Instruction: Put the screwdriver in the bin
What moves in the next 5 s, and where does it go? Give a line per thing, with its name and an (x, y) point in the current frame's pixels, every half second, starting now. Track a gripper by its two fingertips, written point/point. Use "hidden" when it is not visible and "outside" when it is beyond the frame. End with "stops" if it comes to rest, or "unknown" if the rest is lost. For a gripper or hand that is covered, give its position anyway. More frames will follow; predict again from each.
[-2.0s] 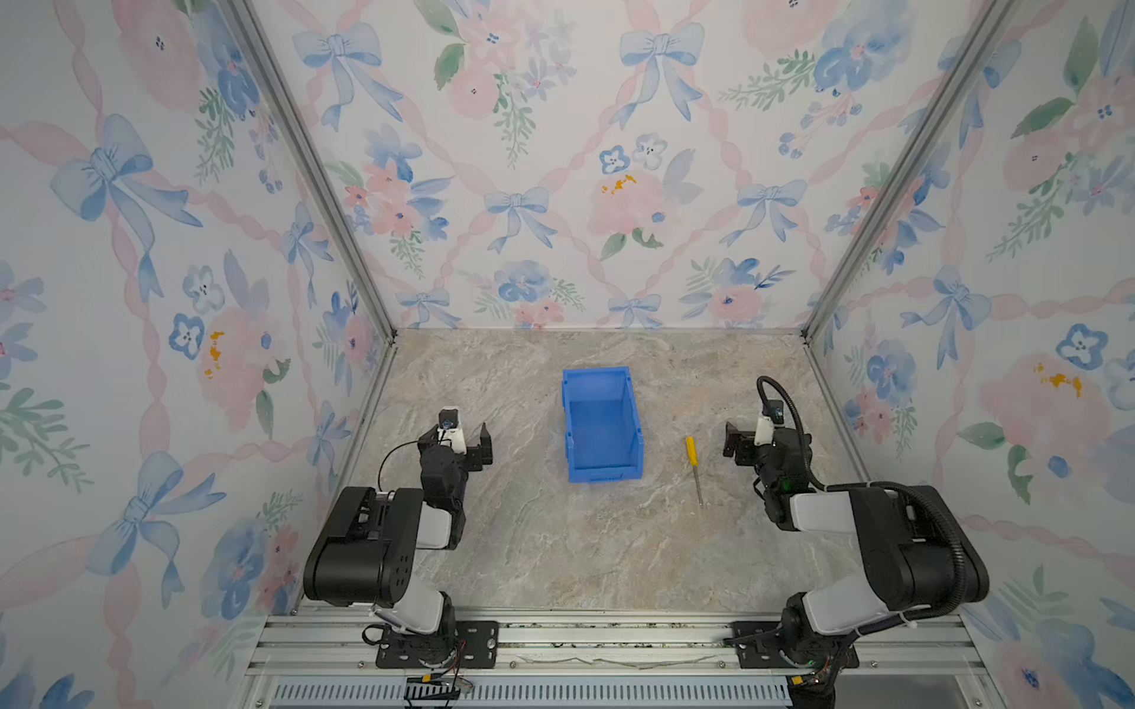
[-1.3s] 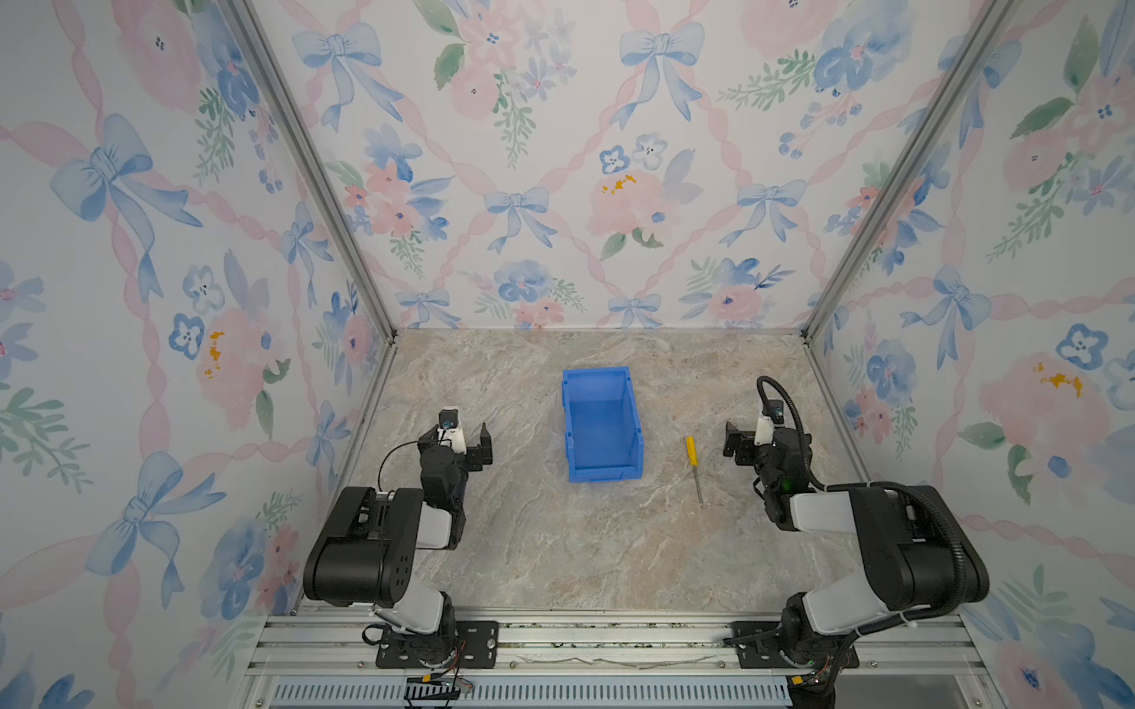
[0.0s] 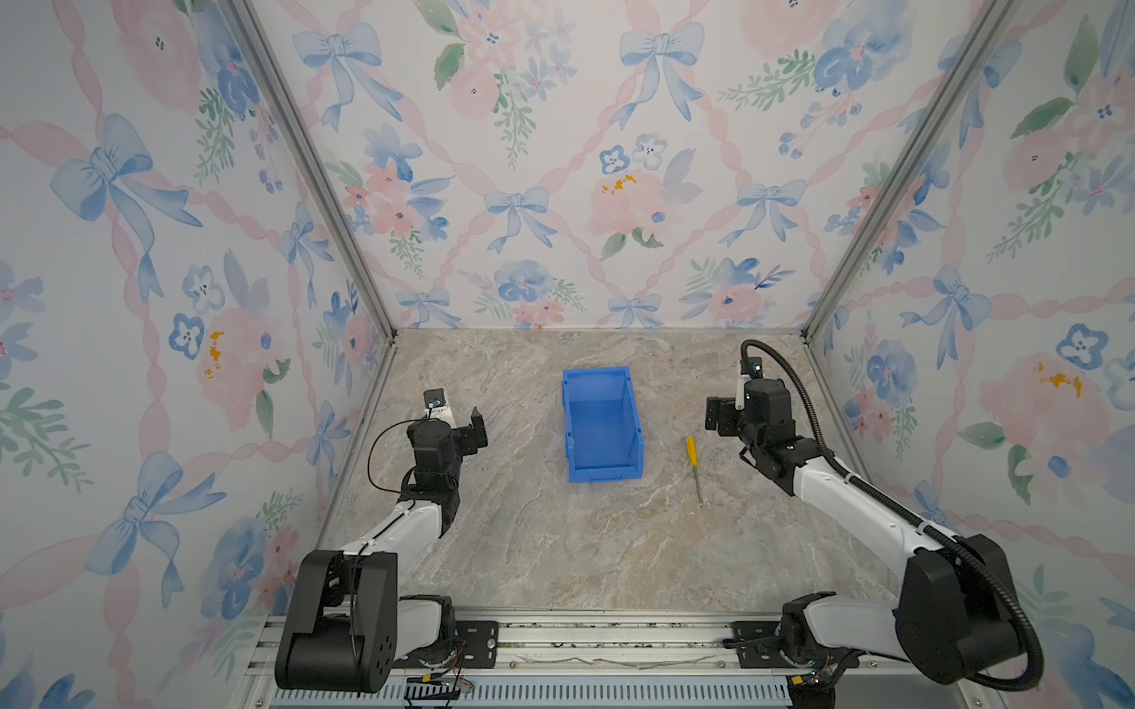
yellow-handled screwdriver: (693, 466) (693, 466) (693, 466) (693, 466) (693, 466) (692, 468) (692, 464) (673, 431) (620, 422) (596, 419) (591, 422)
left gripper: (438, 413)/(475, 409) (490, 418)/(516, 425) (578, 461)/(601, 477) (598, 460)/(621, 478) (598, 459)/(621, 475) (598, 457)/(621, 473) (584, 448)/(608, 463) (555, 447)/(583, 463) (546, 447)/(576, 461) stops
right gripper: (708, 409)/(743, 409) (688, 434)/(722, 434) (674, 448)/(709, 448) (675, 454)/(705, 452) (683, 454)/(699, 452) (685, 454)/(697, 452) (683, 450)/(695, 448) (664, 414)/(677, 412) (611, 405)/(625, 404) (587, 403)/(601, 401) (584, 406)/(596, 406)

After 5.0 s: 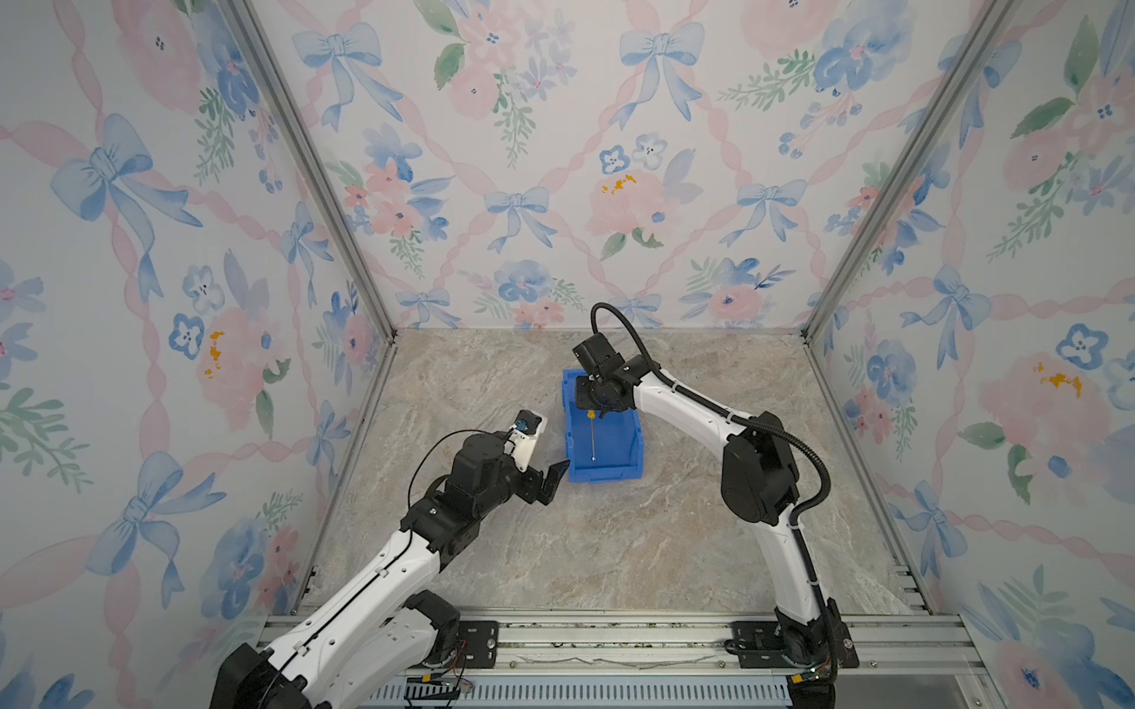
left gripper: (539, 447)/(569, 461) (539, 447)/(569, 461) (537, 448)/(567, 461) (536, 448)/(567, 460) (525, 445)/(558, 456) (500, 439)/(535, 445) (472, 446)/(515, 449) (447, 450)/(495, 450) (436, 437)/(482, 436) (442, 422)/(484, 422) (443, 425)/(484, 425)
right gripper: (584, 406)/(596, 406) (584, 415)/(596, 415) (584, 418)/(596, 418) (581, 417)/(598, 417) (588, 415)/(615, 415) (621, 421)/(652, 421) (697, 435)/(733, 436) (745, 451)/(784, 452) (743, 444)/(782, 446) (736, 422)/(773, 424) (736, 425)/(773, 425)

